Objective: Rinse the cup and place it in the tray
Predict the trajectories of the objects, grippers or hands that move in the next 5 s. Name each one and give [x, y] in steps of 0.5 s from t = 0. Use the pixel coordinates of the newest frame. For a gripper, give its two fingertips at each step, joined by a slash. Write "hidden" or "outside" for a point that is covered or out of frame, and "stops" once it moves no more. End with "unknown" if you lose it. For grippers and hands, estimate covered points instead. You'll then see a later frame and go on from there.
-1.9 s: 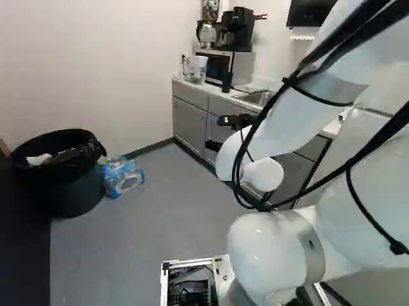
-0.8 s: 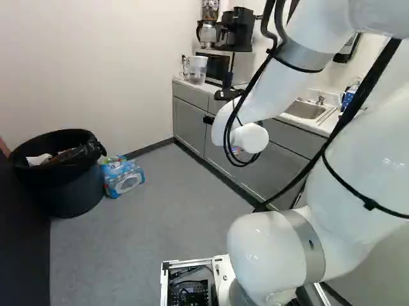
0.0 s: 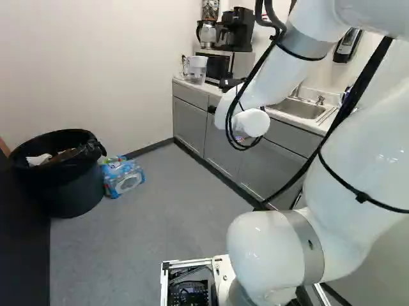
black robot gripper: [212, 112]/[237, 136] [220, 105]/[245, 129] [229, 98]/[252, 119] [237, 90]/[259, 111] [246, 83]/[267, 102] [252, 76]/[272, 95] [258, 70]/[277, 88] [263, 64]/[281, 82] [266, 58]/[285, 76] [269, 54]/[287, 72] [270, 53]/[289, 71]

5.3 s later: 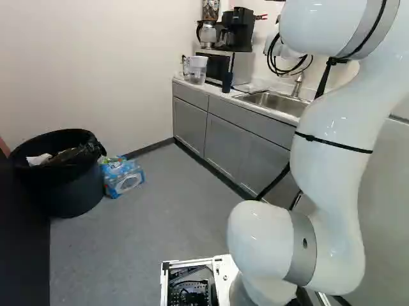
metal faucet handle: [302, 74] [302, 74] [302, 74] [302, 74] [302, 74] [301, 74] [302, 74] [302, 74] [298, 74] [293, 74] [297, 75]

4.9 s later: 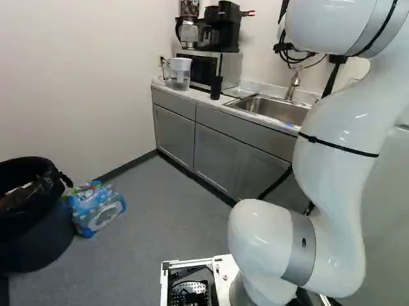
metal faucet handle: [297, 75] [299, 75] [299, 76] [300, 77] [304, 78] [307, 78] stops
black robot gripper: [277, 52]/[295, 68] [277, 52]/[295, 68] [277, 52]/[295, 68] [277, 52]/[295, 68] [276, 52]/[295, 68] [276, 52]/[295, 68] [277, 52]/[294, 68] [276, 56]/[293, 72] [274, 62]/[291, 78] [272, 70]/[289, 84] [272, 73]/[288, 87]

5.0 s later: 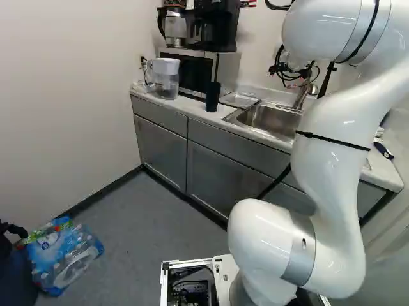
black robot gripper: [272, 73]/[288, 87] [275, 74]/[291, 87] [278, 74]/[294, 88] [279, 74]/[295, 88] [279, 73]/[295, 87] [280, 71]/[296, 85] [280, 70]/[296, 84] [278, 69]/[295, 83] [276, 71]/[293, 85] [272, 75]/[291, 88] [273, 84]/[295, 92]

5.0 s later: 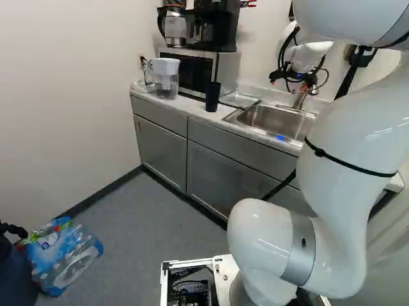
black robot gripper: [273, 84]/[295, 92] [277, 92]/[304, 97] [285, 102]/[320, 109] [284, 104]/[321, 112] [281, 105]/[318, 112] [270, 104]/[306, 111] [259, 104]/[294, 108] [248, 103]/[282, 106] [236, 103]/[270, 104] [225, 102]/[259, 102] [215, 100]/[247, 99]

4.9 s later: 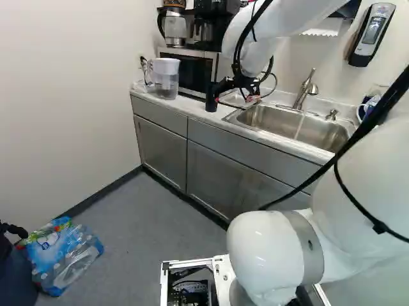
black robot gripper: [217, 101]/[249, 100] [208, 98]/[238, 96] [207, 100]/[236, 99] [206, 101]/[233, 102] [205, 102]/[230, 105] [204, 102]/[228, 107] [203, 99]/[224, 107] [205, 94]/[223, 106] [204, 94]/[221, 106] [202, 96]/[220, 107] [201, 97]/[219, 107]

